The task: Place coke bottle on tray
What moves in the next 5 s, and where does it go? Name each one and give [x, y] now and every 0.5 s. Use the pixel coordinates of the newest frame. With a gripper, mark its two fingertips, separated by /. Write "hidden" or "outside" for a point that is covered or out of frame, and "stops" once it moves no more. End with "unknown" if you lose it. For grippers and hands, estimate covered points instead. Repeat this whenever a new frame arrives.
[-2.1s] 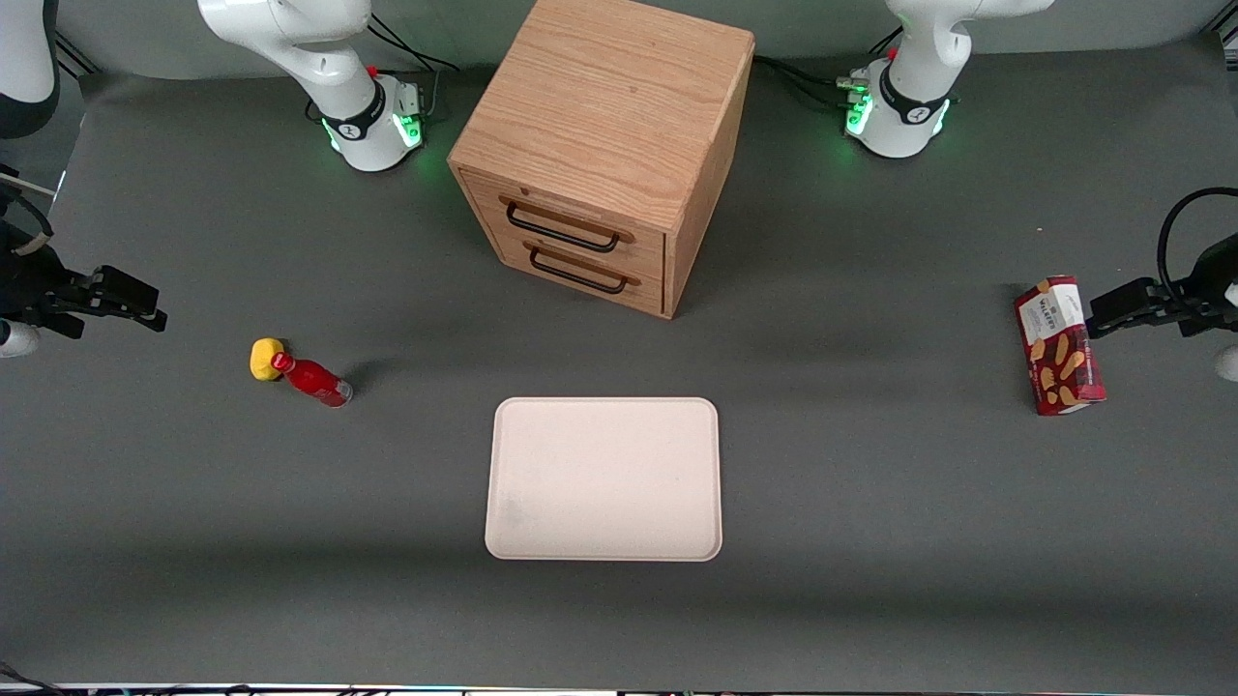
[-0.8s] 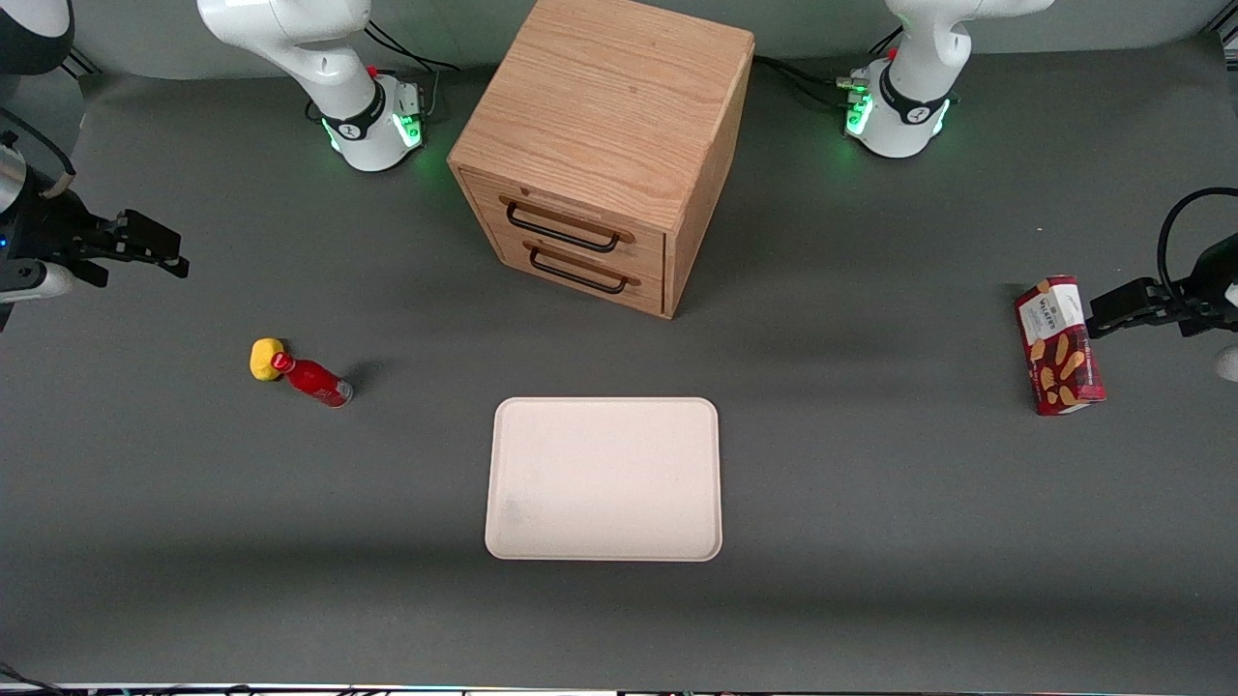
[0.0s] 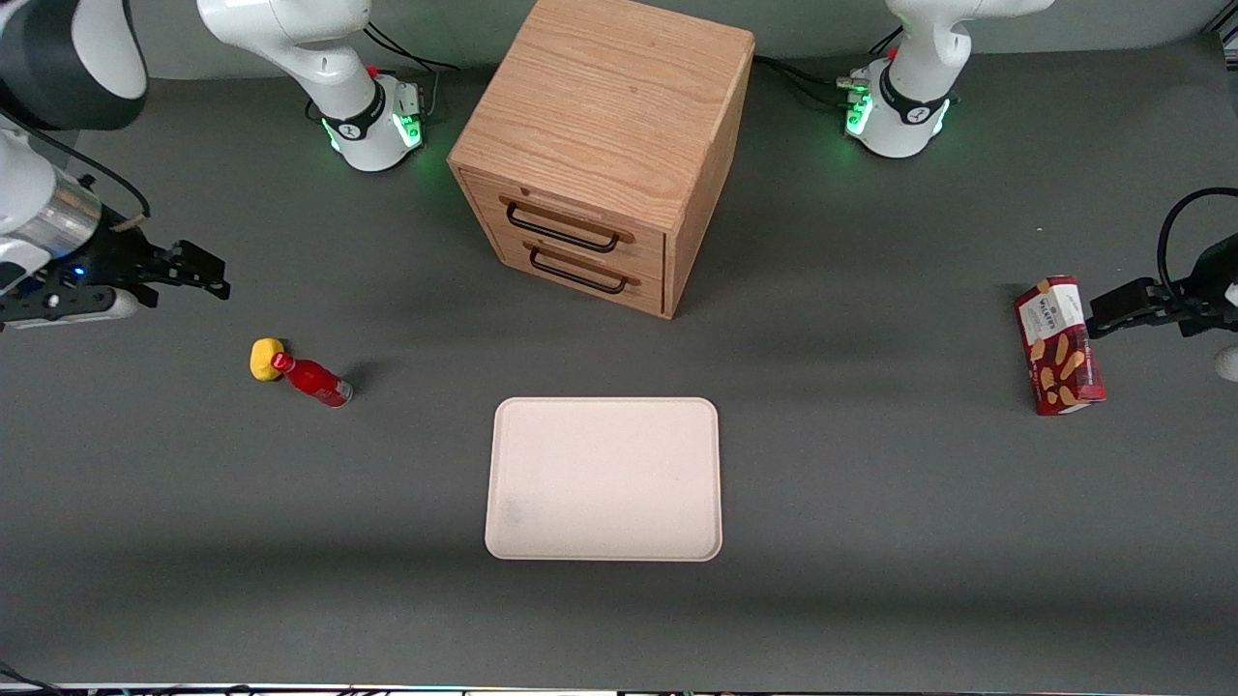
red coke bottle: [315, 381] [315, 381] [315, 381] [315, 381] [315, 381] [315, 381] [315, 381] [310, 379] [270, 362] [215, 334] [226, 329]
gripper: [159, 301]/[225, 294] [208, 332]/[267, 327] [246, 361]/[301, 357] [255, 372]/[308, 369] [259, 369]/[308, 367] [268, 373]/[302, 372] [276, 373]/[294, 372] [273, 372]/[291, 371] [221, 358]/[242, 356] [145, 325]/[169, 323] [147, 319]/[174, 315]

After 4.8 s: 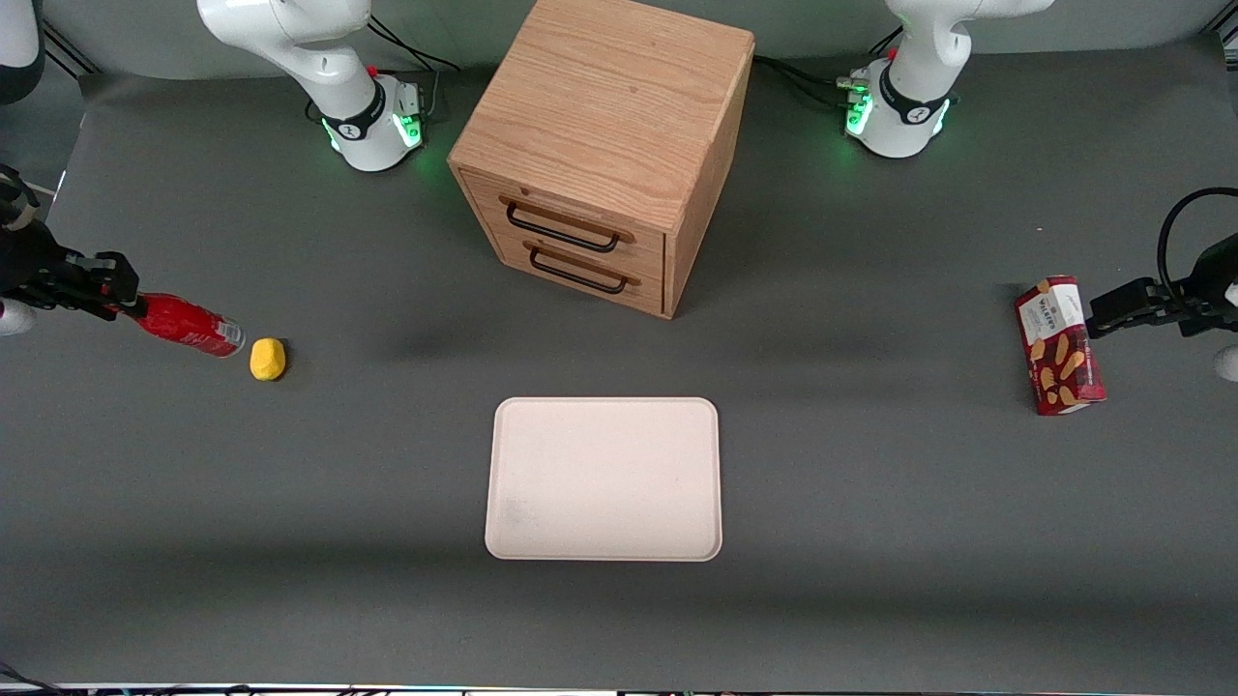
red coke bottle: [186, 323] [294, 339] [448, 358] [472, 397] [496, 436] [513, 465] stops
gripper: [121, 314]/[147, 311] [230, 332]/[256, 328] [414, 349]/[439, 349] [476, 375]/[500, 377] [477, 444]/[500, 446] [487, 461]/[508, 464] [491, 472]/[511, 475] [491, 472]/[512, 475] [489, 472]/[514, 476] [466, 465]/[526, 474] [424, 409]/[491, 420]

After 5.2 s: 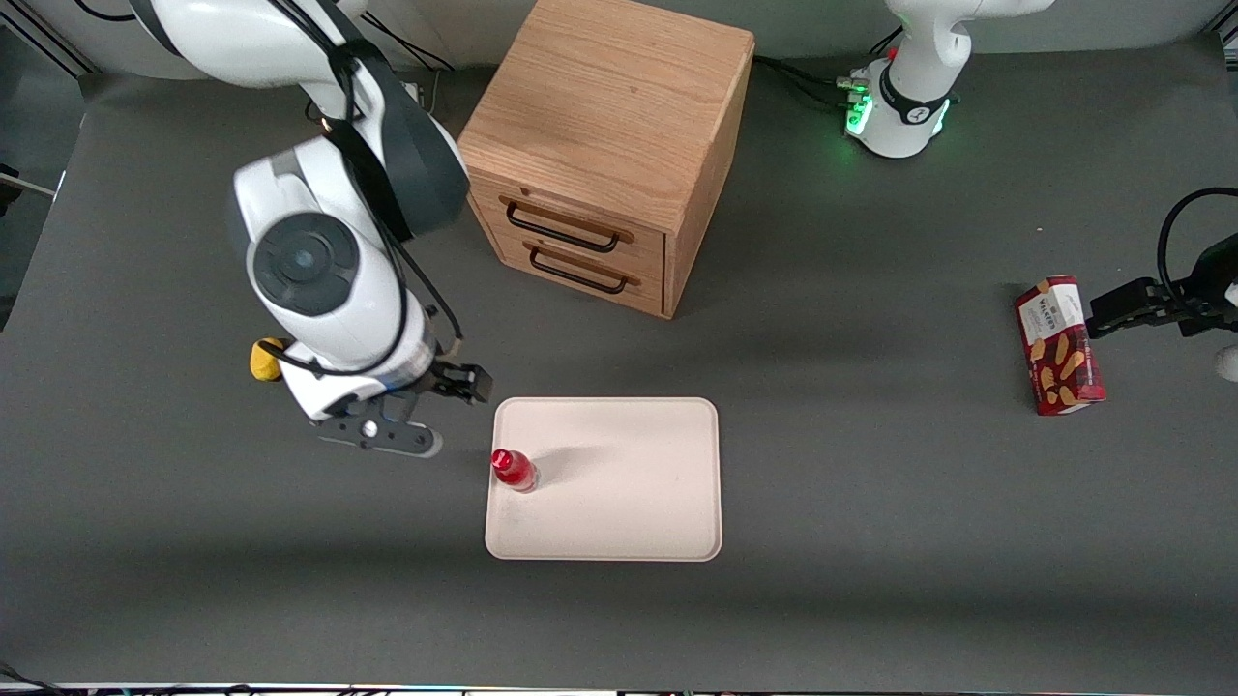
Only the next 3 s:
gripper: [403, 386]/[473, 398] [291, 331]/[369, 337] [179, 307]/[258, 301] [122, 312]/[197, 304] [78, 319]/[154, 310] stops

